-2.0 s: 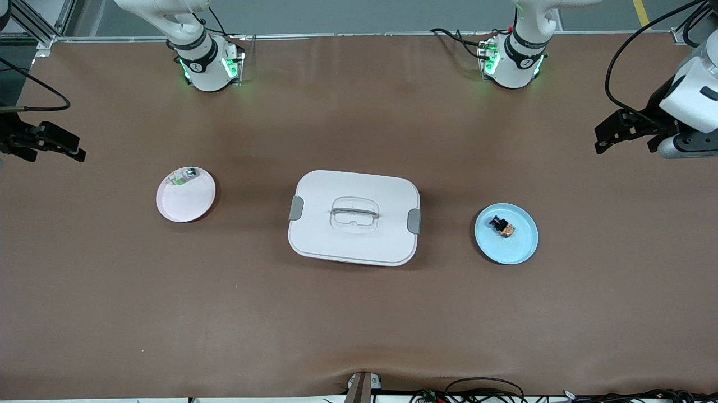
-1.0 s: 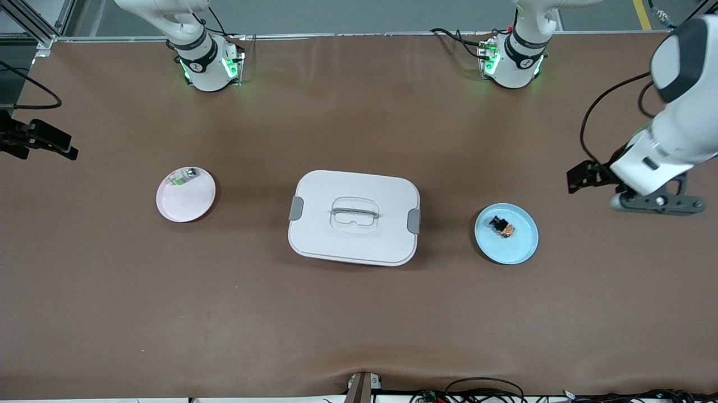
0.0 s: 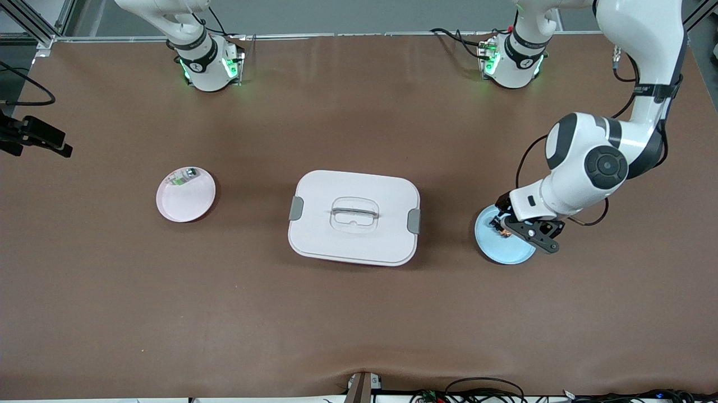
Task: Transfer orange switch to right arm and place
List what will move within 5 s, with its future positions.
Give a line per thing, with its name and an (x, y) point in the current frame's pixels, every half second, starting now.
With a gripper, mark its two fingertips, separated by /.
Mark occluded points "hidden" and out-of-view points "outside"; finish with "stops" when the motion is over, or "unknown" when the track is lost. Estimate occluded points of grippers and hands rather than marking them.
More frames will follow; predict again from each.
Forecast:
orange and black switch: (503, 227) hidden hidden hidden hidden hidden (509, 209) (458, 176) hidden hidden hidden
robot's left gripper: (502, 214)/(532, 232) (493, 219)/(520, 236) (491, 221)/(517, 238) (489, 219)/(514, 236) (494, 221)/(513, 234) (509, 226)/(531, 239) (502, 203)/(530, 212) (441, 182)/(469, 180) (365, 153)/(387, 139) (337, 150)/(352, 128) (320, 158)/(327, 133)
robot's right gripper: (23, 152)/(69, 153) (23, 152)/(69, 153) (25, 152)/(71, 153) (25, 152)/(71, 153) (27, 152)/(73, 153) (31, 152)/(77, 153) (81, 146)/(126, 140) (155, 152)/(192, 140) (207, 157)/(234, 151) (241, 145)/(264, 143) (272, 131)/(297, 124)

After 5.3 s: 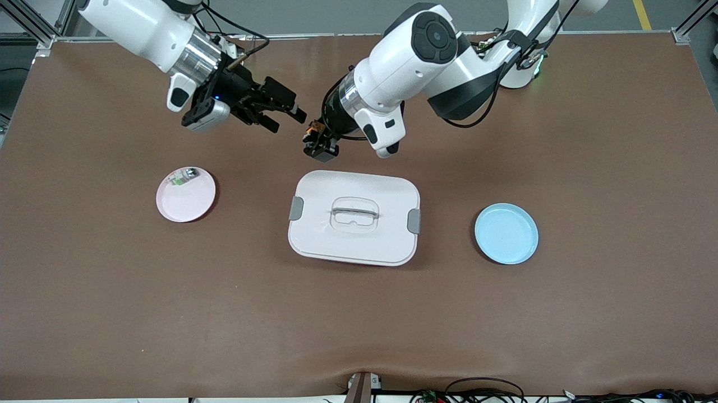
orange and black switch: (312, 135) (307, 132) (306, 130) (306, 130) (309, 131) (269, 142) (197, 158) (138, 169) (133, 174) (150, 181) (164, 187)
robot's left gripper: (310, 153)/(317, 126) (304, 148)/(310, 120) (301, 145)/(307, 117) (301, 146)/(307, 116) (322, 168)/(331, 130) (377, 206)/(394, 174) (444, 226)/(474, 202) (523, 214)/(562, 195) (564, 186)/(612, 174) (621, 143)/(676, 141) (612, 122)/(665, 122)
robot's right gripper: (279, 129)/(305, 120) (289, 138)/(315, 130) (301, 139)/(315, 135) (305, 137)/(315, 134) (307, 136)/(317, 134) (281, 140)/(292, 136) (195, 164)/(206, 155) (117, 175)/(126, 164) (129, 188)/(135, 177) (146, 190)/(151, 180) (163, 194)/(167, 184)

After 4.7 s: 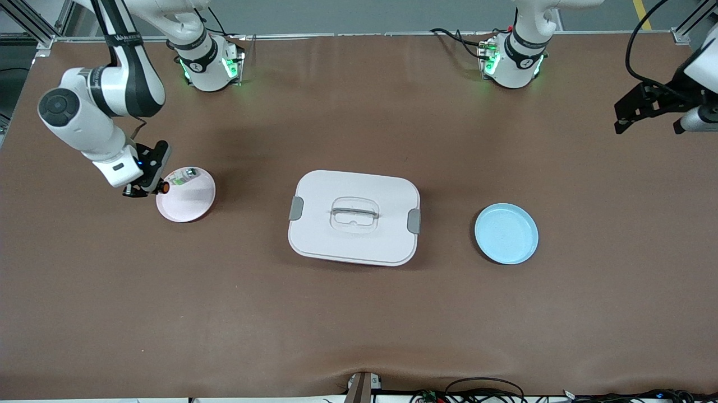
orange and black switch: (157, 185) (170, 189) (180, 196) (185, 200) stops
robot's left gripper: (619, 131)/(674, 131) (610, 116)/(663, 116) (606, 120)/(658, 120) (592, 121)/(643, 123) stops
robot's right gripper: (153, 192)/(158, 182) (168, 195)/(172, 185) (178, 202)/(181, 193) (184, 206)/(187, 197) (184, 208)/(188, 196) (175, 217)/(188, 192) (161, 212)/(190, 199) (150, 208)/(180, 206) (134, 202)/(166, 202) (115, 206)/(149, 207) (85, 195)/(123, 197)

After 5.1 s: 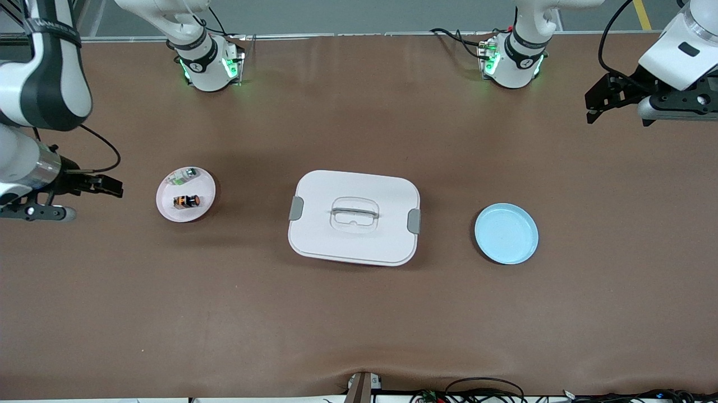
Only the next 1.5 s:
robot's right gripper: (81, 192)/(120, 194) (62, 174)/(102, 179) (34, 149)/(77, 155) (22, 147)/(67, 151)

